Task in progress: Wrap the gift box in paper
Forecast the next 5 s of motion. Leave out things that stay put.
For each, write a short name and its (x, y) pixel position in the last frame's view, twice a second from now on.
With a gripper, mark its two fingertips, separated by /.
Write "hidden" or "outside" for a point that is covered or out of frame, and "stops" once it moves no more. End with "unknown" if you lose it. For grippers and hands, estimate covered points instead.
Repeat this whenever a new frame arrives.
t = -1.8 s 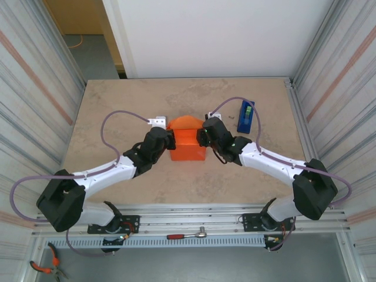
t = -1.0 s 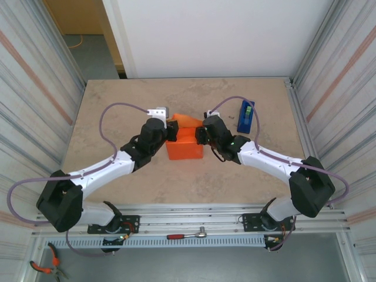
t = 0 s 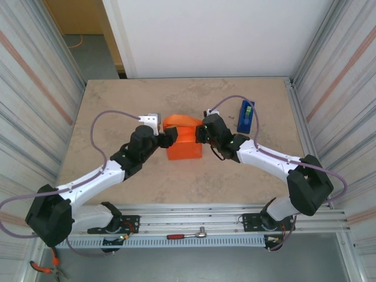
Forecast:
robot's right gripper: (198, 129)/(200, 129) (196, 129)/(202, 129) (216, 119)/(227, 125) (215, 130)/(215, 131) (207, 124)/(207, 124) (198, 123)/(198, 123) (194, 124)/(194, 125) (191, 127)/(191, 127) (188, 131)/(189, 131) (187, 134)/(188, 134) (201, 123)/(201, 123)

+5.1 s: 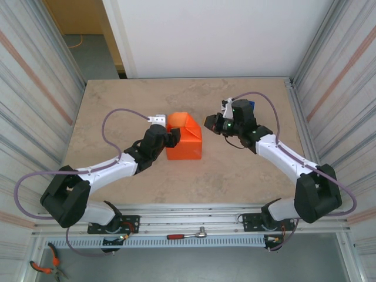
robot's left gripper: (163, 129)/(176, 129) (163, 129)/(176, 129) (163, 129)/(176, 129) (163, 129)/(176, 130) (156, 117)/(169, 116) (155, 127)/(168, 126) (166, 129)/(170, 129) (164, 121)/(173, 122) (165, 117)/(173, 118) (158, 109)/(167, 109) (154, 116)/(154, 116)
robot's right gripper: (203, 122)/(203, 122) (193, 125)/(193, 125) (188, 128)/(188, 128) (187, 131)/(188, 131) stops

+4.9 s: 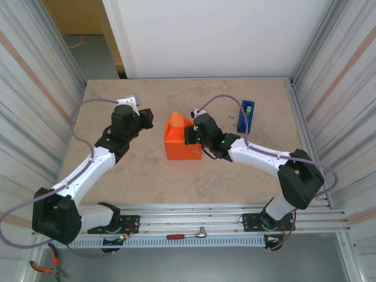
robot's left gripper: (150, 111)/(151, 111) (164, 125)/(165, 125) (177, 128)/(178, 128) (179, 131)/(180, 131) (179, 129)/(180, 129) (179, 129)/(180, 129) (179, 128)/(185, 127) (180, 129)/(187, 129) stops
robot's right gripper: (186, 131)/(186, 131) (186, 131)/(186, 131) (186, 131)/(186, 131) (186, 132)/(186, 132) (189, 131)/(190, 131) (192, 133)/(193, 133) (192, 133)/(193, 133) (192, 134)/(193, 134) (199, 131)/(199, 131) (203, 104)/(203, 104) (182, 119)/(182, 119)

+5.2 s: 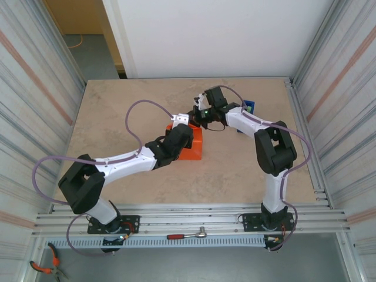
robot's left gripper: (180, 130)/(188, 131) (181, 129)/(188, 131) (181, 130)/(188, 131) (166, 114)/(173, 113) (176, 112)/(176, 112) (179, 123)/(180, 123) (178, 125)/(178, 125) (177, 129)/(178, 129) (179, 136)/(179, 136) (178, 139)/(178, 139) (178, 140)/(178, 140)
robot's right gripper: (182, 123)/(182, 123) (187, 123)/(187, 124) (188, 126)/(188, 126) (189, 126)/(189, 126) (189, 126)/(189, 126) (189, 126)/(189, 126) (190, 126)/(190, 126) (189, 126)/(189, 126) (188, 127)/(188, 127) (188, 123)/(188, 123) (182, 130)/(182, 130)

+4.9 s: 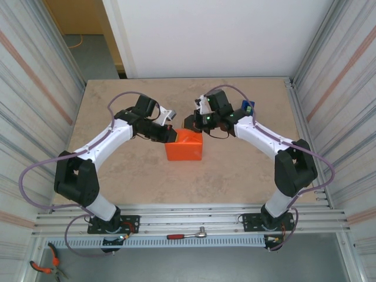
robot's left gripper: (178, 140)/(178, 140) (178, 140)/(178, 140) (178, 140)/(178, 140) (177, 129)/(178, 129) (180, 133)/(181, 133) (178, 139)/(179, 139) stops
robot's right gripper: (182, 126)/(183, 126) (183, 136)/(183, 136) (184, 139)/(184, 140) (185, 139)/(185, 139) (185, 139)/(185, 139) (185, 139)/(185, 139) (194, 122)/(196, 124) (243, 111)/(247, 116) (257, 115)/(261, 121) (253, 119)/(256, 125) (250, 117)/(253, 122)

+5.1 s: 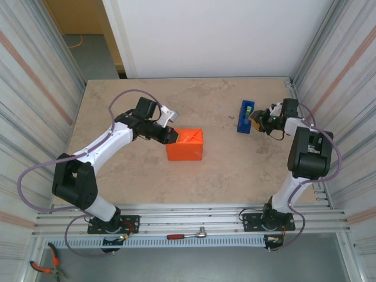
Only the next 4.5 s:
robot's right gripper: (249, 117)/(252, 122) (248, 118)/(250, 122) (248, 118)/(249, 121) (248, 119)/(248, 119) (248, 112)/(248, 113) (247, 119)/(247, 119) (246, 126)/(246, 126) (246, 128)/(246, 129) (246, 131)/(246, 131) (242, 130)/(242, 130)

